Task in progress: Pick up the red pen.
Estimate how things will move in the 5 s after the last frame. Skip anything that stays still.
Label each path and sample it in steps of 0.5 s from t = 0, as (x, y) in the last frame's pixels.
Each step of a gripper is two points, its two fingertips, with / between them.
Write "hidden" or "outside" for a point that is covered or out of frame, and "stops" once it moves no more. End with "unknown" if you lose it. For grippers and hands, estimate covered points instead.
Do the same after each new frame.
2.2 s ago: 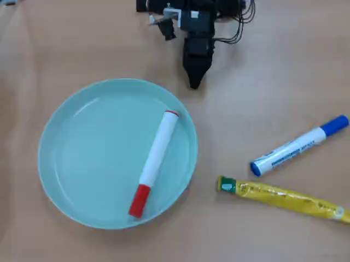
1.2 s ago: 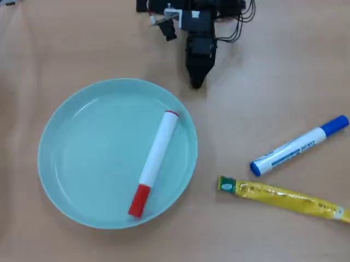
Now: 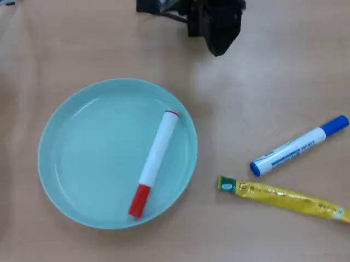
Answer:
black robot gripper: (217, 55)/(218, 54) outside outside (177, 103)/(181, 100) (171, 123)/(185, 115) (160, 138)/(188, 137) (146, 146)/(183, 151) (138, 151)/(175, 159) (138, 156)/(175, 165) (140, 158)/(173, 168) (145, 159)/(171, 168)

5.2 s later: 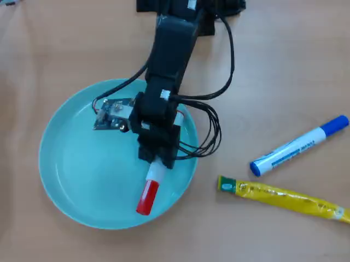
white pen with red cap: (161, 163) (162, 158) (168, 133) (185, 90) (194, 79) (203, 68) (209, 61) (207, 67) (206, 72) (204, 72) (199, 72)
black robot gripper: (147, 160)/(170, 168) (147, 156)/(170, 163) (153, 136)/(177, 141) (173, 110)/(196, 106) (184, 100)/(199, 95) (195, 90)/(201, 84) (203, 82)/(203, 76) (202, 87)/(202, 81) (201, 90)/(202, 85) (200, 90)/(200, 85) (194, 90)/(194, 85)

